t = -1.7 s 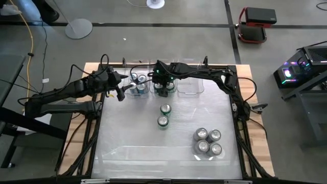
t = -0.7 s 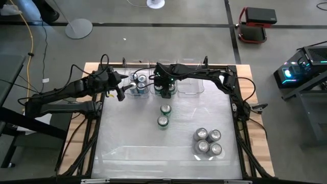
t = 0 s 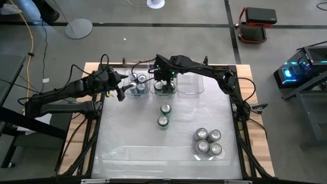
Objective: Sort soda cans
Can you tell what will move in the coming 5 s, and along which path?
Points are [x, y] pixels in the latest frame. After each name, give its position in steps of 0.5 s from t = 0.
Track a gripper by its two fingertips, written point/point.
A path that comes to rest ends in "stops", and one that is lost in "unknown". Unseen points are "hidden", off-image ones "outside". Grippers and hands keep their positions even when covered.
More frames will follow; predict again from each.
green soda can: [163, 122] [163, 122] hidden hidden hidden hidden [158, 95] [162, 89] [167, 84] [170, 80] [170, 80]
robot's left gripper: [128, 77]/[132, 84] [130, 79]/[133, 87] [139, 89]/[141, 98] [143, 93]/[144, 101] [143, 92]/[144, 101] [143, 92]/[144, 101] [142, 90]/[144, 99] [141, 89]/[144, 97] [140, 85]/[143, 93] stops
robot's right gripper: [163, 88]/[162, 78] [171, 102]/[169, 92] [169, 126]/[166, 115] [162, 128]/[158, 117] [163, 128]/[159, 117] [162, 128]/[159, 119] [158, 96]/[158, 86] [166, 73]/[169, 66] [167, 80]/[169, 72] stops

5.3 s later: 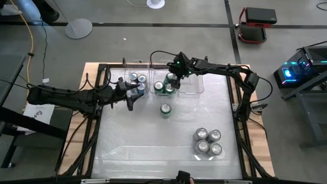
robot's right gripper: [169, 83]/[171, 74] [168, 79]/[171, 70] [165, 77]/[168, 69] [162, 80]/[165, 72] [162, 77]/[164, 68] [162, 81]/[164, 73] [164, 81]/[165, 74] [167, 79]/[168, 73] [168, 80]/[170, 73] [168, 80]/[170, 73] [169, 75]/[171, 67]

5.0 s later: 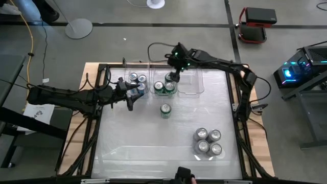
green soda can: [166, 111] [166, 111] [166, 111] [166, 111] [166, 111] [166, 110] [168, 110] [167, 111] [160, 114] [152, 120] [152, 120]
robot's left gripper: [140, 86]/[143, 93] [145, 90]/[148, 98] [159, 97]/[161, 105] [158, 112]/[160, 119] [160, 109]/[165, 117] [166, 102]/[171, 110] [169, 104]/[173, 113] [168, 103]/[171, 112] [161, 89]/[164, 96] [152, 98]/[153, 105] [136, 111]/[139, 116]
robot's right gripper: [169, 75]/[171, 67] [175, 91]/[178, 80] [184, 101]/[189, 91] [184, 108]/[188, 97] [183, 109]/[188, 98] [183, 109]/[188, 98] [183, 109]/[188, 99] [184, 109]/[188, 99] [184, 110]/[189, 99] [180, 116]/[181, 104] [155, 126]/[151, 115]

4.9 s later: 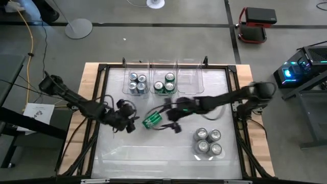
green soda can: [152, 120] [152, 121] [152, 121] [153, 119] [155, 116] [156, 114] [156, 115] [157, 115] [159, 112] [159, 107] [159, 107]
robot's left gripper: [137, 111]/[139, 116] [134, 109]/[137, 114] [133, 107]/[136, 111] [128, 108]/[131, 112] [129, 107]/[132, 111] [135, 110]/[138, 115] [134, 104]/[137, 108] [134, 105]/[137, 109] [133, 105]/[136, 109] [140, 105]/[143, 112] [149, 96]/[154, 107]
robot's right gripper: [160, 125]/[157, 114] [153, 125]/[148, 116] [154, 126]/[150, 118] [154, 121]/[152, 113] [156, 115]/[157, 106] [155, 121]/[154, 112] [153, 118]/[153, 107] [156, 123]/[155, 112] [156, 118]/[158, 110] [154, 111]/[157, 102] [153, 111]/[156, 102]

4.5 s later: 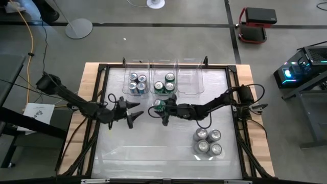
green soda can: [159, 107] [159, 107] [159, 107] [158, 107] [156, 109] [155, 110] [154, 110] [153, 110] [151, 110] [149, 109] [150, 99]
robot's left gripper: [140, 105]/[143, 112] [149, 96]/[154, 107] [155, 98]/[160, 108] [152, 103]/[157, 113] [151, 101]/[157, 111] [156, 103]/[161, 111] [158, 103]/[162, 111] [156, 103]/[159, 112] [154, 103]/[157, 112] [151, 103]/[155, 111] [150, 100]/[154, 109]
robot's right gripper: [154, 111]/[157, 102] [153, 111]/[156, 102] [153, 110]/[157, 101] [150, 113]/[154, 104] [148, 113]/[152, 105] [148, 114]/[152, 106] [149, 113]/[153, 105] [147, 116]/[150, 107] [145, 117]/[148, 108] [154, 121]/[156, 109] [177, 113]/[181, 102]

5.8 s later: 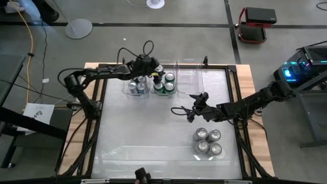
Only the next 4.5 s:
silver soda can: [200, 135] [200, 135] [200, 135] [200, 135] [200, 135] hidden hidden hidden [180, 100] [192, 87]
robot's left gripper: [160, 64]/[165, 72] [160, 68]/[165, 74] [161, 71]/[165, 77] [160, 68]/[164, 75] [158, 73]/[161, 84] [156, 89]/[160, 100] [156, 88]/[160, 99] [156, 88]/[160, 99] [155, 87]/[159, 98] [142, 82]/[147, 92]
robot's right gripper: [181, 106]/[189, 96] [181, 106]/[189, 96] [181, 106]/[189, 96] [182, 104]/[189, 95] [186, 118]/[191, 105] [196, 133]/[202, 121] [198, 137]/[206, 127] [198, 137]/[204, 129] [186, 116]/[191, 107] [194, 84]/[197, 76]

